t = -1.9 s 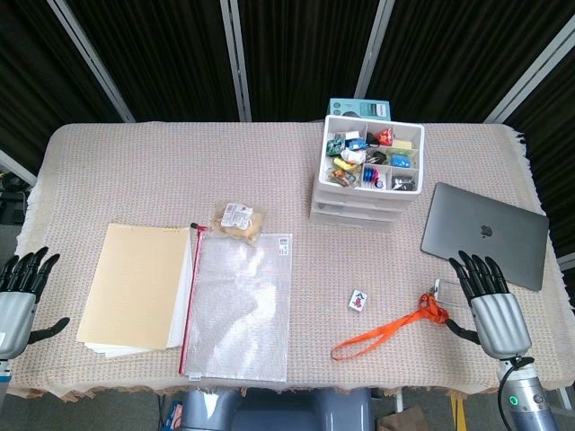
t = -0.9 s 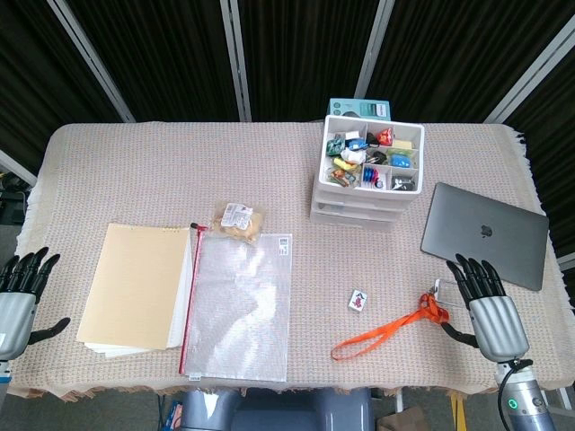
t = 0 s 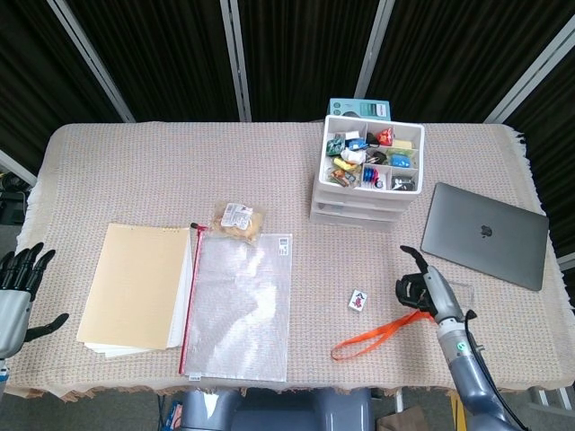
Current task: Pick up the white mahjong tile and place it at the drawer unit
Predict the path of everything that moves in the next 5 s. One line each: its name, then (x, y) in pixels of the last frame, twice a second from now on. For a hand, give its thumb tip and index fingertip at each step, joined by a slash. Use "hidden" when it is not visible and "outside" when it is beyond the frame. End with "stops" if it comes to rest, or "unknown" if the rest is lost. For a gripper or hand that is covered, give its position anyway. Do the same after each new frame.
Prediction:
clear plastic drawer: (354, 209) (354, 209) (354, 209) (354, 209) (354, 209) (354, 208) (353, 210) (349, 219) (349, 230) stops
right robot hand: (398, 283)/(401, 247) (362, 295)/(355, 243) (345, 277)/(339, 234) (341, 270)/(340, 229) (339, 262)/(344, 225) (340, 255)/(344, 221) (338, 253)/(341, 222) (336, 263)/(338, 233) (340, 278)/(338, 246) (341, 297)/(339, 259) (356, 311)/(359, 269)

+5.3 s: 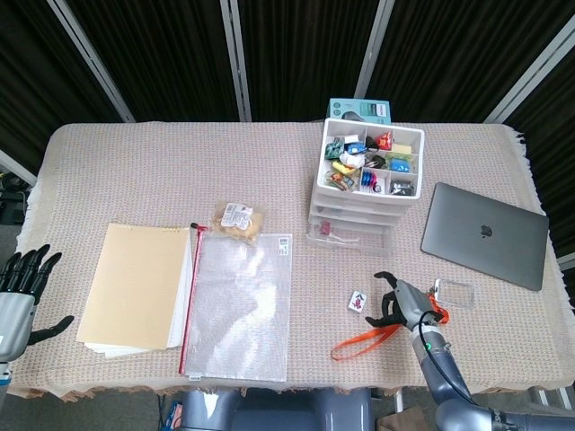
white mahjong tile: (358, 301) (358, 301) (358, 301) (355, 294) (355, 280) (362, 244) (370, 235) (367, 237) stops
right robot hand: (367, 319)/(375, 276) (358, 321)/(364, 285) (358, 312)/(360, 287) (357, 305)/(358, 283) (355, 291)/(357, 270) (361, 255)/(366, 234) (369, 246)/(377, 224) (369, 251)/(382, 222) (364, 259)/(373, 232) (353, 275)/(350, 252) (349, 279)/(338, 266)

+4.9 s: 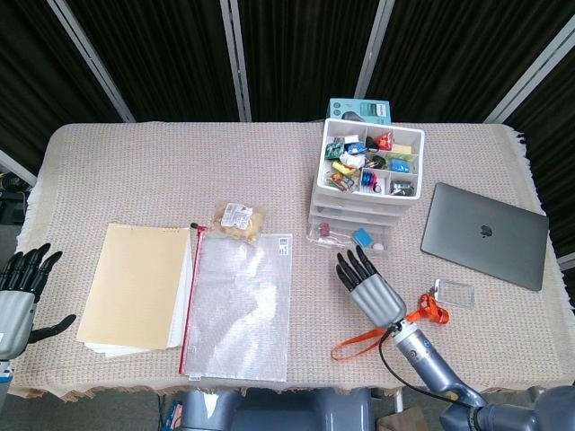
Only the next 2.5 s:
clear plastic drawer: (349, 232) (350, 231) (351, 224) (354, 213) stops
right robot hand: (350, 280)/(339, 266) (344, 273)/(335, 263) (348, 262)/(342, 244) (358, 252)/(354, 232) (369, 259)/(365, 238) (381, 266)/(376, 243)

